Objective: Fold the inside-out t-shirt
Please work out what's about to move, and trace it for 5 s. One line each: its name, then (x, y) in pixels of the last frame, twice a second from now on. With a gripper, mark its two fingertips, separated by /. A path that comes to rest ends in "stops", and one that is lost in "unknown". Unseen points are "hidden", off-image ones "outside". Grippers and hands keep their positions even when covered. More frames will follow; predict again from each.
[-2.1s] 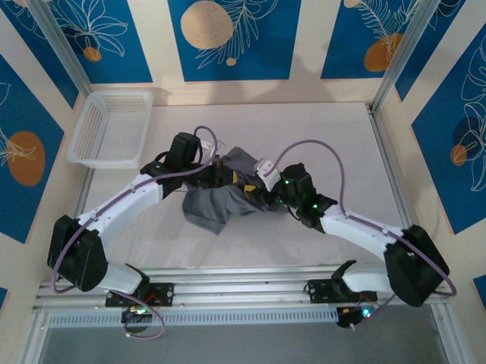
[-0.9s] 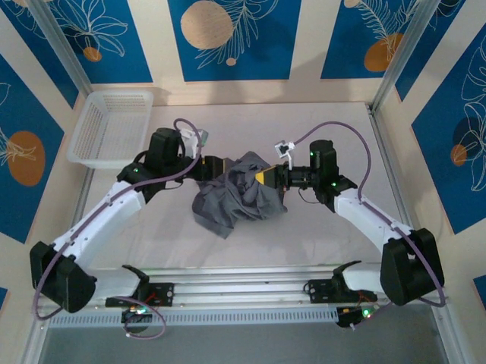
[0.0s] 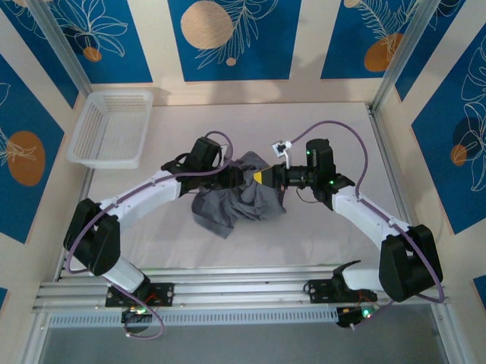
gray t-shirt: (236, 193) (238, 191) (247, 187) (246, 187) (246, 189) (246, 192) (245, 195) (241, 197) (236, 197) stops
robot's left gripper: (233, 180)/(242, 179) (241, 178)/(242, 178) (241, 164)/(241, 163) (242, 167)/(243, 167) (243, 168)/(243, 168) (233, 168)/(237, 167) (235, 177)/(245, 174) (226, 173)/(226, 172) (211, 174)/(218, 172) (223, 165)/(240, 170) (222, 165)/(234, 169)
robot's right gripper: (255, 176)/(255, 175) (256, 175)/(256, 175) (280, 174)/(289, 175) (250, 180)/(260, 168) (242, 181)/(252, 167) (247, 179)/(247, 178) (253, 176)/(253, 176) (258, 176)/(258, 176) (258, 176)/(259, 176) (256, 175)/(263, 174) (275, 179)/(282, 179)

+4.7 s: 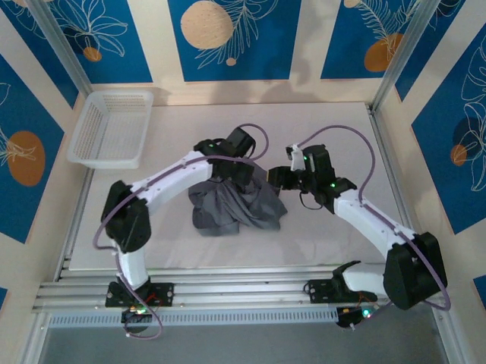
robot's left gripper: (225, 168)/(245, 175) (226, 162)/(226, 162) (238, 155)/(238, 155) (240, 158)/(240, 158) (227, 156)/(227, 156) (227, 168)/(227, 168) (220, 173)/(237, 179) (243, 170)/(247, 173) (252, 166)/(252, 166) stops
robot's right gripper: (268, 174)/(276, 174) (272, 179)/(279, 179) (240, 171)/(250, 165) (233, 163)/(245, 155) (267, 157)/(267, 157) (258, 175)/(258, 175) (261, 175)/(261, 175) (261, 175)/(261, 175) (268, 177)/(274, 177) (261, 174)/(269, 173) (250, 174)/(266, 170)

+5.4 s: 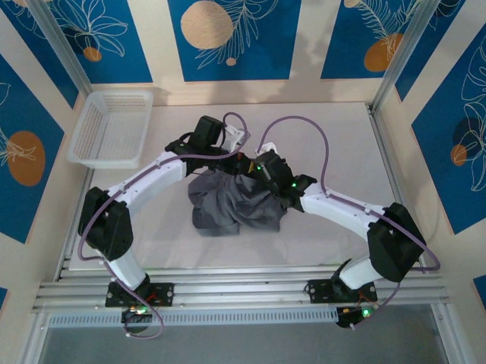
robot's left gripper: (253, 168)/(253, 168) (253, 169)/(253, 169) (247, 171)/(252, 172) (237, 167)/(244, 169) (254, 179)/(259, 181) (255, 181)/(259, 183) (259, 176)/(260, 177) (262, 181)/(264, 182) (257, 167)/(257, 167) (249, 160)/(250, 160) (247, 155)/(247, 155)
robot's right gripper: (263, 168)/(276, 163) (277, 173)/(278, 173) (255, 173)/(255, 173) (263, 168)/(263, 168) (262, 166)/(263, 166) (262, 167)/(262, 167) (262, 167)/(263, 167) (264, 166)/(264, 166) (271, 177)/(274, 179) (255, 183)/(264, 172) (246, 171)/(251, 163)

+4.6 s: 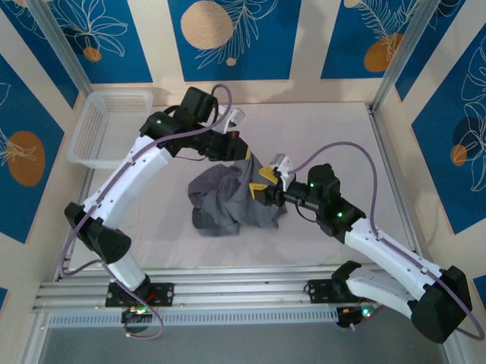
robot's left gripper: (249, 157)/(249, 157) (243, 155)/(243, 156) (215, 201)/(217, 201) (193, 171)/(203, 171) (163, 170)/(177, 167) (164, 176)/(178, 173) (164, 179)/(179, 176) (164, 179)/(179, 176) (189, 199)/(206, 191) (211, 186)/(211, 186) (201, 190)/(204, 189)
robot's right gripper: (251, 184)/(261, 171) (249, 169)/(251, 166) (276, 197)/(276, 197) (248, 189)/(251, 185) (216, 202)/(217, 189) (216, 205)/(217, 190) (215, 202)/(216, 194) (212, 198)/(212, 197) (217, 184)/(218, 183) (216, 183)/(216, 182) (225, 180)/(226, 178)

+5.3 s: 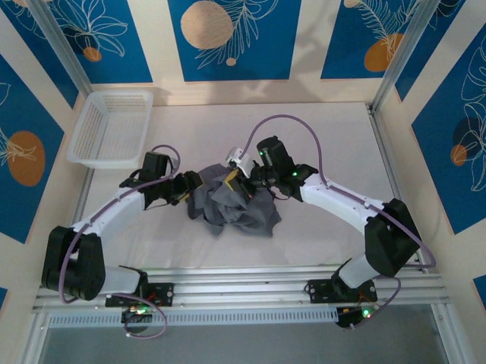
gray t-shirt: (233, 199) (233, 197) (234, 182) (237, 147) (242, 140) (249, 162) (252, 182) (253, 187) stops
robot's left gripper: (188, 194)/(201, 184) (175, 203)/(187, 191) (186, 203)/(193, 196) (183, 178)/(183, 178) (130, 116)/(130, 116) (131, 126)/(131, 125) (172, 144)/(173, 143) (176, 156)/(182, 153) (207, 206)/(210, 203) stops
robot's right gripper: (227, 181)/(227, 181) (240, 165)/(240, 165) (242, 159)/(242, 159) (273, 129)/(274, 129) (375, 77)/(375, 77) (378, 90)/(378, 90) (339, 117)/(339, 117) (329, 130)/(330, 130) (321, 133)/(321, 133) stops

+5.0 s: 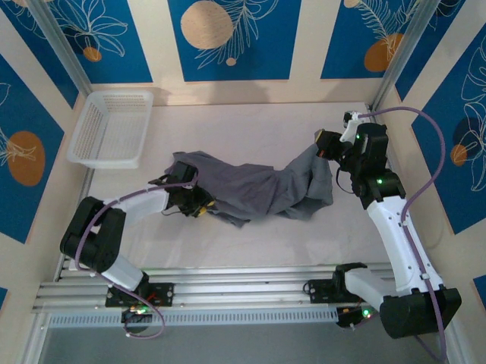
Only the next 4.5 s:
gray t-shirt: (253, 187) (253, 187) (253, 187) (253, 187) (253, 180) (252, 144) (252, 108) (257, 109) (265, 136) (250, 156)
robot's left gripper: (206, 209)/(212, 203) (206, 211)/(212, 205) (206, 209)/(212, 203) (206, 210)/(212, 204) (208, 209)/(211, 206) (211, 206)/(211, 206) (85, 62)/(85, 62) (86, 54)/(86, 54) (59, 44)/(59, 44) (144, 72)/(144, 71)
robot's right gripper: (321, 134)/(321, 134) (320, 135)/(321, 135) (320, 135)/(320, 135) (320, 135)/(320, 135) (320, 136)/(320, 136) (319, 136)/(320, 136) (405, 16)/(405, 16) outside outside (330, 17)/(330, 17)

